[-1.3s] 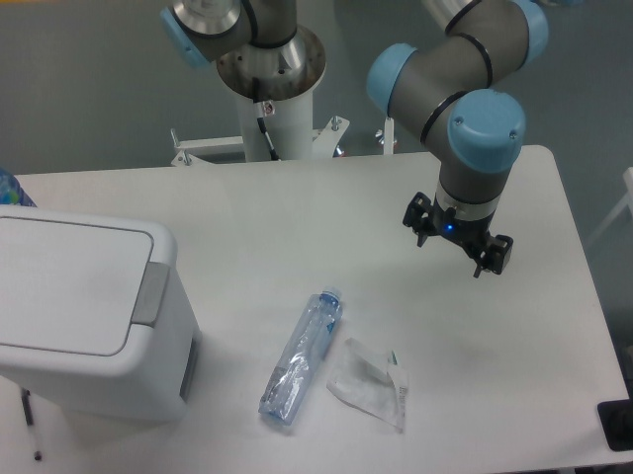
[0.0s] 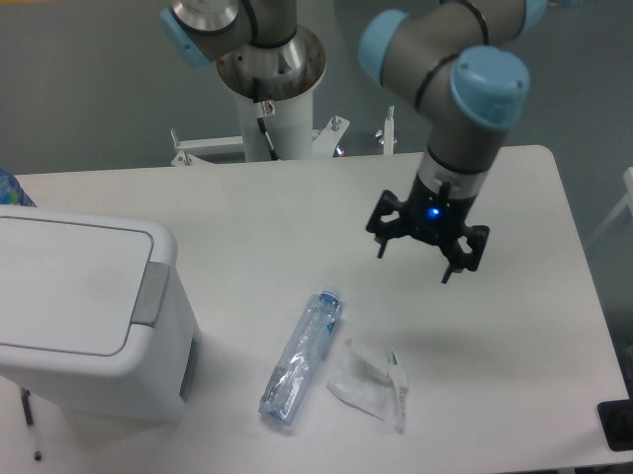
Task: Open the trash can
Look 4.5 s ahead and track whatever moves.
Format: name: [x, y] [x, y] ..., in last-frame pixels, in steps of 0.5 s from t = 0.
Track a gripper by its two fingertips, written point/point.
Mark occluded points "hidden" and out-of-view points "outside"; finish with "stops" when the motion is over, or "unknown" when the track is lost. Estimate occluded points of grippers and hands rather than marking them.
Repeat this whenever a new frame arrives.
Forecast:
gripper: [443, 286]/[382, 264] [380, 295]/[310, 278] [317, 303]/[241, 283] [248, 320]/[170, 298] [231, 338]/[154, 316] [232, 341]/[156, 320] [232, 340]/[156, 320] [288, 336]/[212, 319] [408, 354]/[336, 346] [442, 346]/[375, 333]

